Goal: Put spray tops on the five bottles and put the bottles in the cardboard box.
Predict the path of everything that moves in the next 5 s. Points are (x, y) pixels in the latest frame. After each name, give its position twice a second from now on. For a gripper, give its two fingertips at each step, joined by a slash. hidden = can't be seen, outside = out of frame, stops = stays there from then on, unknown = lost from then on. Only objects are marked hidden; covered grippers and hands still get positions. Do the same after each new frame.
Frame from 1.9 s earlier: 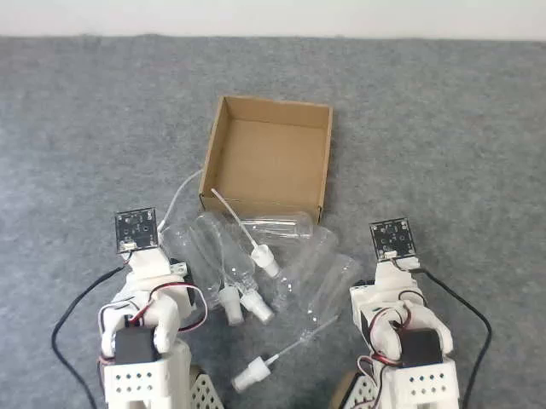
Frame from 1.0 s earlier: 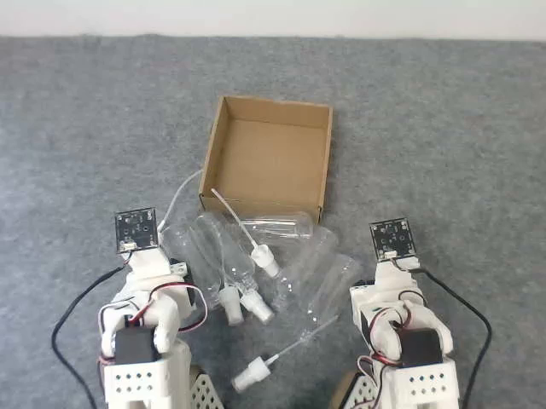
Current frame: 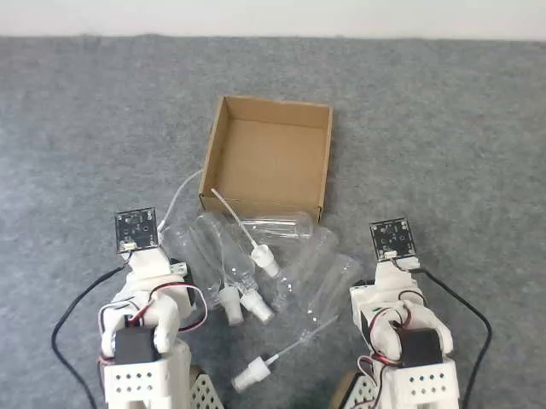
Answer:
white spray top with tube: (278, 356) (278, 356) (278, 356) (278, 356) (278, 356) (278, 356) (278, 356) (278, 356) (281, 361) (284, 366) (288, 371)
right gripper: (369, 284)/(375, 283) (369, 284)/(375, 283) (369, 284)/(375, 283) (369, 284)/(375, 283) (378, 266)/(385, 266) (383, 233)/(390, 232) (371, 215)/(381, 212) (344, 228)/(356, 223) (345, 241)/(357, 239) (347, 255)/(358, 254) (348, 269)/(359, 270)

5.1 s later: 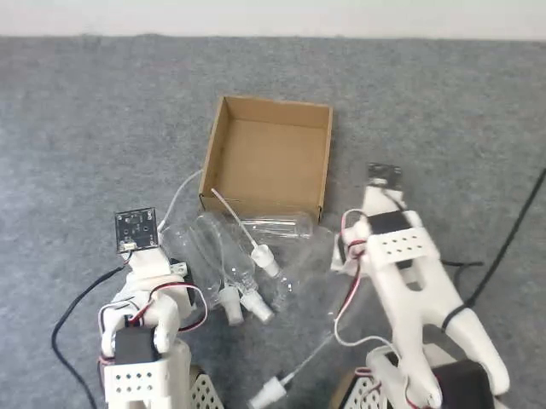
clear plastic bottle: (351, 291) (400, 282) (408, 254) (408, 254) (408, 254) hidden hidden hidden hidden hidden hidden
right gripper: (358, 268)/(369, 268) (415, 257)/(425, 262) (434, 240)/(441, 249) (427, 237)/(438, 245) (421, 234)/(435, 241) (410, 239)/(427, 235) (396, 249)/(417, 228) (395, 267)/(406, 226) (392, 280)/(400, 234) (390, 281)/(400, 239) (389, 280)/(401, 243)

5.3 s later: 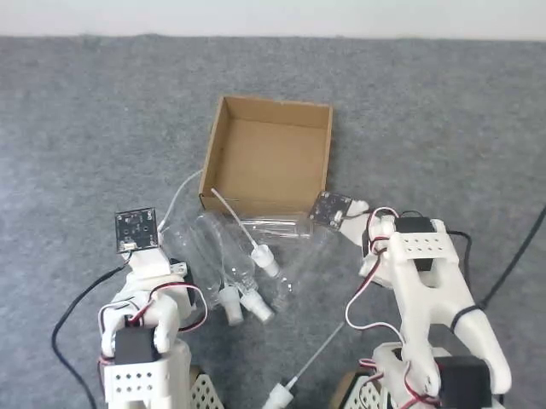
clear plastic bottle: hidden hidden hidden hidden hidden hidden hidden (359, 237) (355, 219) (352, 207) (362, 207)
right gripper: (389, 279)/(402, 245) (379, 275)/(405, 249) (368, 276)/(396, 251) (368, 278)/(394, 251) (371, 280)/(394, 251) (372, 280)/(394, 250) (368, 272)/(392, 245) (355, 259)/(384, 237) (341, 233)/(377, 219) (335, 220)/(375, 207) (343, 206)/(385, 197)

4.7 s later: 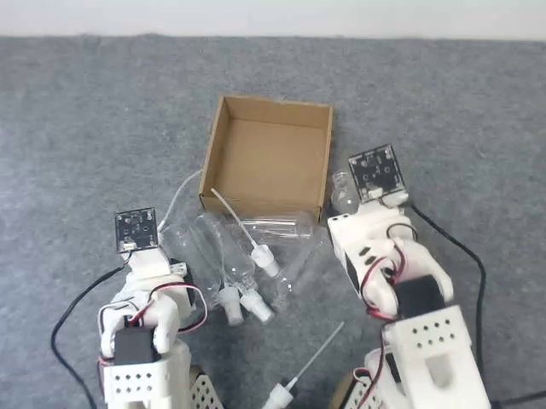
clear plastic bottle: (352, 207) (369, 206) (380, 208) (394, 206) (407, 204) (431, 202) (447, 203) stops
left gripper: (175, 266)/(168, 268) (175, 266)/(168, 268) (175, 266)/(168, 268) (171, 259)/(164, 260) (172, 251)/(165, 251) (198, 265)/(189, 259) (275, 290)/(239, 265) (314, 330)/(273, 295) (318, 345)/(285, 314) (316, 347)/(293, 324) (315, 345)/(302, 333)
right gripper: (334, 219)/(375, 206) (349, 197)/(391, 191) (356, 194)/(398, 189) (371, 191)/(414, 189) (384, 187)/(428, 188) (410, 181)/(453, 188) (428, 179)/(471, 190) stops

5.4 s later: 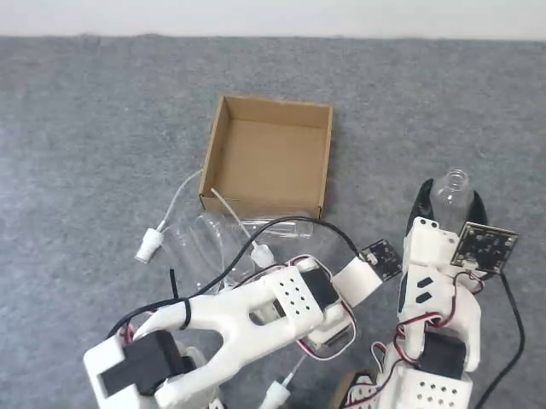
white spray top with tube: (296, 368) (288, 344) (279, 320) (266, 290) (227, 241) (193, 239) (168, 241) (143, 243) (118, 245) stops
clear plastic bottle: (189, 264) (189, 264) (189, 264) hidden (189, 268) (189, 268) (187, 270) (184, 271) stops
left gripper: (313, 344)/(309, 339) (304, 321)/(299, 316) (295, 298)/(290, 293) (276, 269)/(270, 266) (226, 221)/(219, 219) (175, 207)/(168, 209) (155, 214)/(144, 218) (135, 221)/(120, 228) (114, 228)/(96, 237) (122, 253)/(91, 260) (114, 279)/(84, 277)
right gripper: (431, 179)/(474, 191) (431, 179)/(474, 191) (431, 179)/(474, 191) (431, 179)/(474, 191) (431, 179)/(474, 191) (427, 181)/(471, 192) (427, 180)/(471, 192) (427, 180)/(470, 192) (427, 180)/(470, 192) (422, 180)/(465, 190) (420, 180)/(463, 189)

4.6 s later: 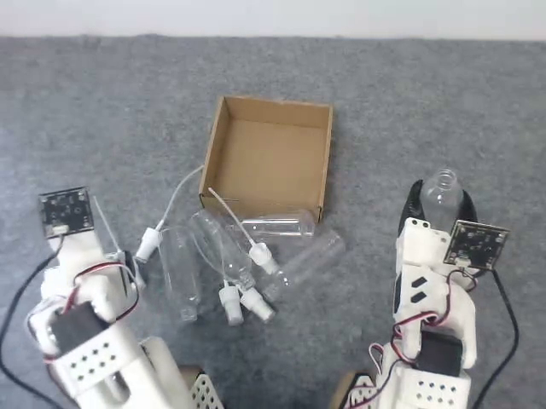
clear plastic bottle: (441, 203) (440, 202) (440, 202) (432, 203) stops
white spray top with tube: (118, 246) (118, 246) (118, 246) (118, 246) (118, 246) (116, 246) (112, 247) (103, 260) (92, 296) (90, 306) hidden
left gripper: (125, 258)/(94, 265) (111, 285)/(82, 280) (107, 291)/(88, 273) (104, 295)/(96, 269) (118, 295)/(114, 265) (127, 292)/(128, 264) (129, 291)/(133, 268) (131, 291)/(134, 274) (133, 296)/(126, 279) (130, 301)/(114, 282) (136, 299)/(113, 279)
right gripper: (421, 180)/(463, 189) (420, 180)/(462, 189) (420, 180)/(462, 189) (412, 182)/(454, 189) stops

